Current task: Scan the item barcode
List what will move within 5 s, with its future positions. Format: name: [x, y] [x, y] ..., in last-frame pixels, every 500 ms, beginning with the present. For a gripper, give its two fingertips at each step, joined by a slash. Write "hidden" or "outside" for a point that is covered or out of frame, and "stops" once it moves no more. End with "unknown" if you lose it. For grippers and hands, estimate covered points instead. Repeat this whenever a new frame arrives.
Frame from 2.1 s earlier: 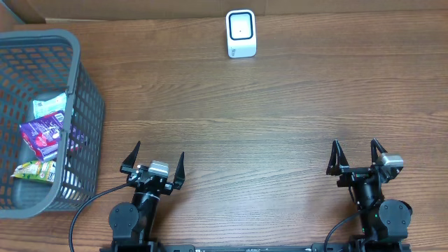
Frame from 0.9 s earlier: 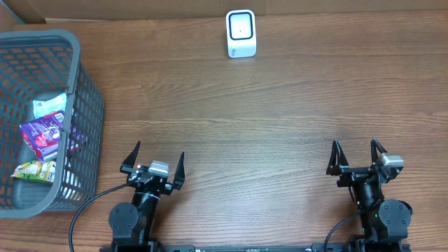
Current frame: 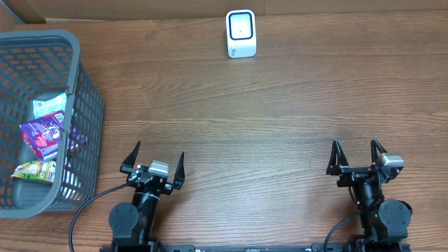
purple packet: [52, 137] [52, 137] [52, 137] [52, 137] [52, 137] [52, 137] [52, 137] [52, 137] [51, 135] [45, 129] [14, 83]
left gripper: [139, 141]/[183, 152] [139, 141]/[183, 151] [125, 118]/[176, 130] [117, 94]/[171, 106] [119, 80]/[170, 85] [111, 84]/[154, 88] [3, 99]/[29, 109] [7, 107]/[22, 116] [34, 114]/[38, 134] [34, 115]/[37, 132] [4, 83]/[7, 94]
right gripper: [335, 140]/[374, 139] [335, 140]/[373, 139] [343, 137]/[384, 132] [349, 121]/[391, 117] [340, 96]/[384, 95] [325, 88]/[364, 88] [323, 93]/[361, 93] stops

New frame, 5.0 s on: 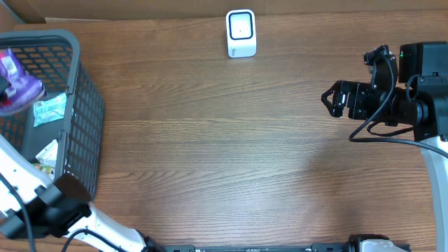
purple packet: [14, 83] [150, 46] [231, 97] [236, 109] [236, 115] stops
left gripper: [4, 83]/[7, 94] [139, 48]/[141, 62] [225, 90]/[227, 102] [231, 95]/[233, 110] [194, 67]/[200, 89] [98, 65]/[101, 93] [28, 128]/[15, 160] [42, 145]/[34, 177] [47, 157]/[42, 183] [41, 147]/[38, 168] [32, 124]/[32, 144]

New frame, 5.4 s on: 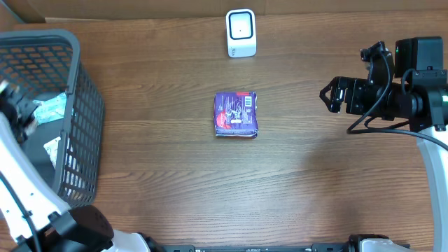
green and yellow pouch: hidden [82, 81] [151, 105] [206, 123] stops
white tube with gold cap: [65, 165] [65, 165] [65, 165] [65, 165] [65, 165] [65, 165] [65, 165] [64, 165] [65, 142] [72, 87] [158, 71]
left gripper: [25, 105]/[27, 125] [79, 80]/[89, 89] [147, 104]/[157, 110] [194, 118]/[208, 121] [166, 88]/[187, 92] [95, 104]/[100, 124] [45, 141]/[32, 169] [60, 154]/[50, 171] [64, 136]/[55, 147] [73, 88]/[63, 96] [161, 73]/[148, 77]

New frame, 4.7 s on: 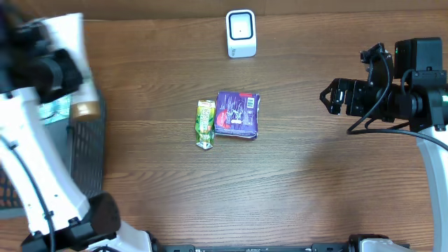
purple packet: [237, 115] [238, 115] [240, 114] [243, 113] [247, 113] stops
green and yellow pouch: [205, 124] [206, 124] [209, 123] [211, 122] stops
white tube with gold cap: [74, 64] [166, 85] [184, 120] [187, 127] stops
left gripper: [77, 69]/[66, 76] [170, 87]/[156, 90] [191, 122]/[176, 124] [132, 96]/[115, 107] [53, 56]/[34, 77] [44, 83]/[26, 105] [60, 93]/[46, 113] [60, 97]/[53, 115] [59, 99]/[55, 115] [60, 100]/[57, 113] [52, 93]/[46, 108]

